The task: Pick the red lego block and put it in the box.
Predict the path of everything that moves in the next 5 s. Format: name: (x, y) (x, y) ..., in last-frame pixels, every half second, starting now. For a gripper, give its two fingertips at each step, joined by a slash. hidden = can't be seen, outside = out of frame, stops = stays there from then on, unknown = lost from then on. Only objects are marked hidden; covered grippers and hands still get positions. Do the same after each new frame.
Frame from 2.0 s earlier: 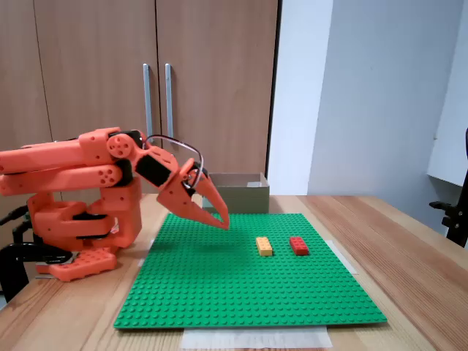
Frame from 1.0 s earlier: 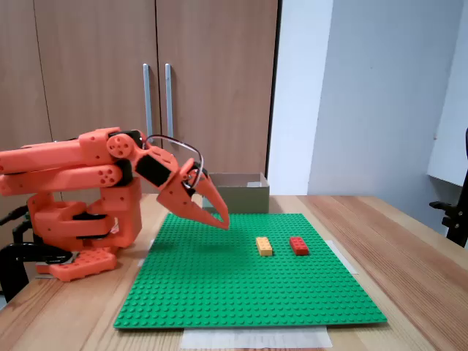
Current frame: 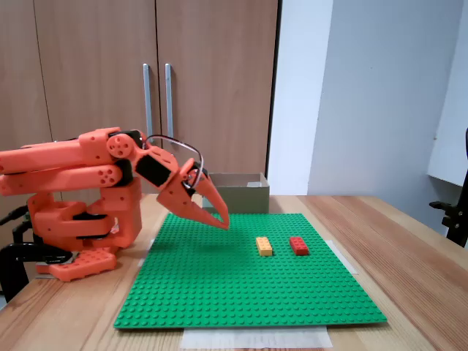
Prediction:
gripper: (224, 238)/(224, 238) (224, 238)/(224, 238) (224, 238)/(224, 238) (224, 238)/(224, 238) (224, 238)/(224, 238) (224, 238)/(224, 238) (224, 238)/(224, 238) (224, 238)/(224, 238) (220, 239)/(220, 239) (229, 210)/(229, 210) (261, 195)/(270, 193)

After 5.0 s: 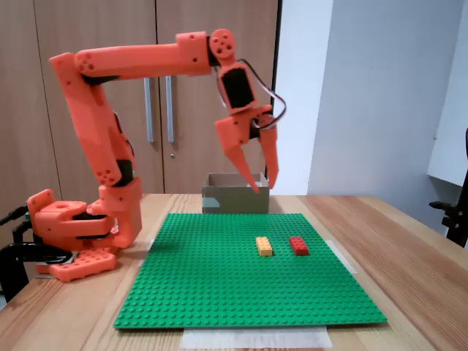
red lego block: (298, 246) (298, 246) (298, 246) (298, 246) (297, 246) (295, 239) (301, 208) (278, 162) (245, 133) (234, 148) (237, 163)
gripper: (261, 195)/(270, 193) (291, 216)/(314, 211) (289, 233)/(312, 231) (289, 248)/(311, 247) (288, 250)/(310, 249) (288, 251)/(296, 251) (295, 231)/(303, 230) (274, 146)/(281, 142) (241, 133)/(246, 129) (229, 152)/(232, 149) (232, 169)/(235, 166)

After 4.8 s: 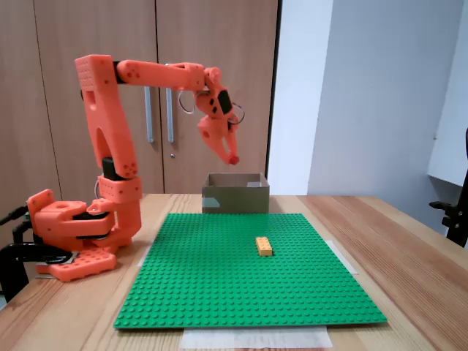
red lego block: (233, 159) (243, 168) (240, 182) hidden hidden hidden hidden hidden hidden hidden hidden
gripper: (229, 164)/(233, 161) (239, 172)/(242, 170) (236, 192)/(239, 190) (235, 204)/(239, 202) (235, 206)/(240, 203) (232, 206)/(239, 202) (239, 176)/(244, 171) (244, 133)/(245, 130) (271, 100)/(271, 100) (278, 105)/(278, 105) (255, 129)/(255, 129)

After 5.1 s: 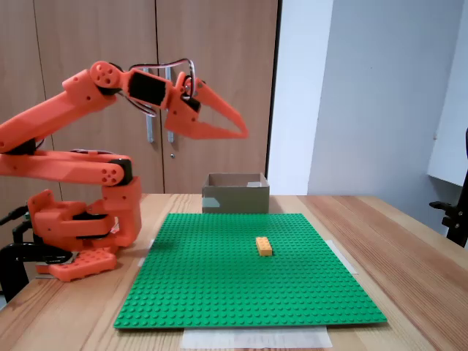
gripper: (251, 134)/(251, 134) (244, 174)/(244, 174) (235, 223)/(235, 223) (227, 241)/(227, 241) stops

